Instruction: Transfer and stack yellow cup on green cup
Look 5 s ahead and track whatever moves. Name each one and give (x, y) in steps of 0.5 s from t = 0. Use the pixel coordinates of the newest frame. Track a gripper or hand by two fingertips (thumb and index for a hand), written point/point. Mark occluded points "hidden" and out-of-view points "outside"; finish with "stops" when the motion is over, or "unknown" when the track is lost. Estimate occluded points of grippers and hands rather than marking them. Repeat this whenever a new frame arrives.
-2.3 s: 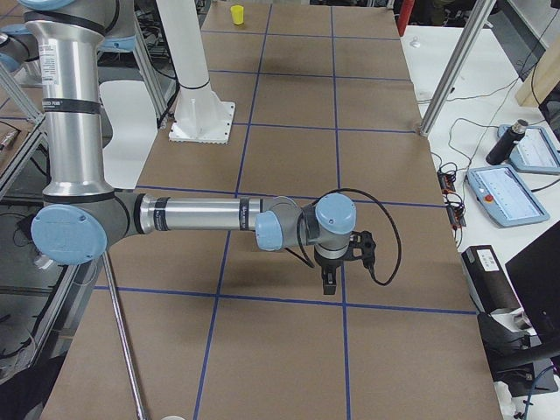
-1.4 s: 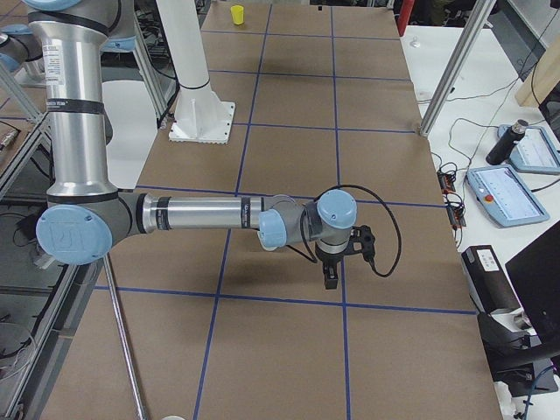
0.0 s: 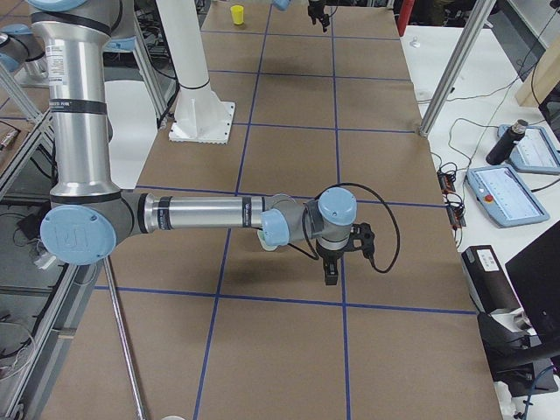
robot's left gripper: (314, 24)/(323, 31) (306, 20)/(318, 27) (292, 20)/(306, 25) (275, 16)/(289, 18) (259, 16)/(273, 16) (249, 19)/(262, 16) (244, 20)/(257, 18) (239, 20)/(252, 18) (235, 21)/(247, 19) stops
robot's right gripper: (326, 251)/(329, 280) (327, 249)/(330, 277) (329, 244)/(334, 272) (331, 238)/(336, 265) (330, 232)/(336, 258) (329, 229)/(336, 255) (328, 224)/(335, 250) (328, 220)/(336, 245) stops

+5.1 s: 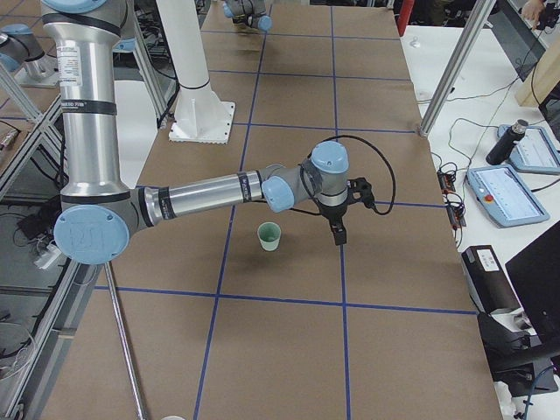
yellow cup: hidden hidden hidden hidden (235, 4) hidden (275, 2) (297, 14) (329, 33) (341, 59) (346, 76)
robot's left gripper: (232, 18)/(244, 16) (231, 18)/(243, 15) (230, 18)/(241, 15) (230, 15)/(239, 13) (231, 5)/(240, 3) outside outside/(273, 2) (289, 14)/(296, 19) (327, 35)/(333, 41) (347, 54)/(351, 62) (345, 88)/(344, 97)
robot's right gripper: (330, 219)/(339, 243) (331, 217)/(340, 241) (331, 217)/(339, 241) (331, 216)/(340, 240) (329, 216)/(338, 240) (328, 216)/(337, 240) (326, 218)/(335, 242) (326, 218)/(334, 242) (327, 217)/(335, 241) (330, 205)/(339, 229) (340, 163)/(348, 185)

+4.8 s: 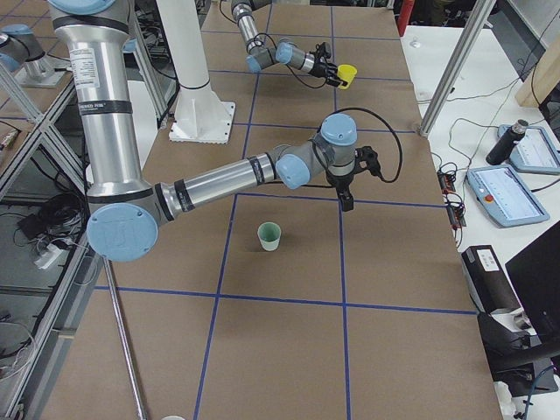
yellow cup: (346, 76) hidden hidden hidden hidden (331, 97) stops
robot's left gripper: (345, 76)/(346, 84) (346, 97)/(342, 105) (346, 100)/(340, 107) (345, 98)/(336, 104) (339, 95)/(328, 101) stops
robot's right gripper: (336, 183)/(345, 206) (340, 141)/(348, 162) (339, 125)/(346, 145) (339, 114)/(347, 134) (340, 102)/(347, 122) (339, 89)/(345, 108) (337, 87)/(342, 104) (337, 87)/(342, 102) (333, 90)/(337, 102) (333, 93)/(335, 99) (333, 96)/(334, 97)

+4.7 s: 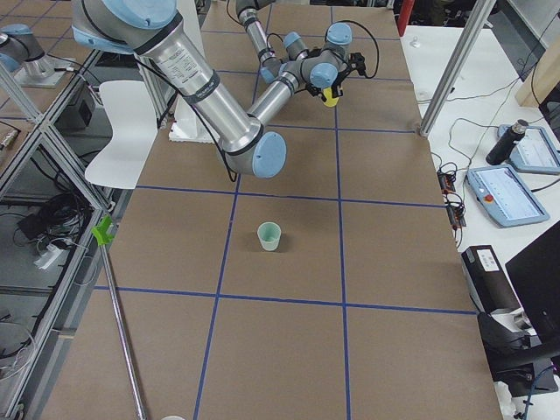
yellow cup: (330, 96) (330, 96) (329, 95) (328, 111) (327, 143) (315, 179) (294, 208) (284, 219) (278, 222) (273, 225) (272, 227)
robot's left gripper: (337, 94)/(326, 100) (338, 93)/(326, 99) (338, 91)/(322, 98) (335, 86)/(319, 94) (336, 82)/(323, 88) (355, 75)/(349, 81) (373, 50)/(370, 57) (380, 34)/(376, 43) stops
robot's right gripper: (333, 95)/(334, 97) (333, 96)/(334, 97) (334, 95)/(334, 96) (336, 103)/(336, 104) (345, 137)/(345, 138) (314, 182)/(314, 183) (293, 217)/(293, 218) (279, 227)/(279, 228) (275, 228)/(275, 229) stops

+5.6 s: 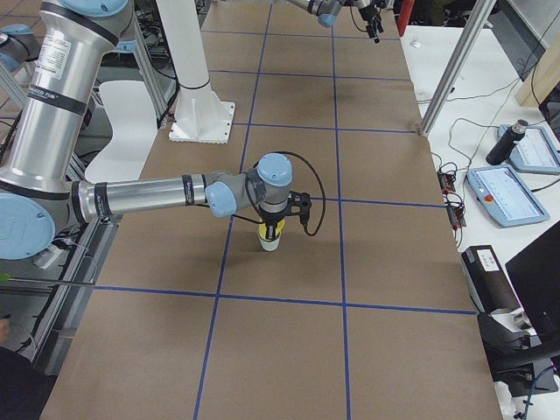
human hand on the left: (7, 322)/(4, 338) outside outside outside outside (44, 42)/(49, 47) outside outside outside outside outside
robot's left gripper: (381, 33)/(377, 42) (381, 32)/(377, 42) (381, 29)/(377, 39) (375, 19)/(371, 29) (355, 6)/(353, 12) outside/(331, 6) outside/(318, 3) outside/(312, 5) stops
robot's right gripper: (271, 232)/(271, 233) (272, 231)/(271, 236) (275, 218)/(274, 238) (309, 214)/(310, 240) (337, 225)/(337, 252) (337, 231)/(336, 258) (331, 240)/(330, 268) (322, 243)/(321, 271) (319, 243)/(318, 272) (315, 247)/(313, 275) (315, 245)/(313, 273)

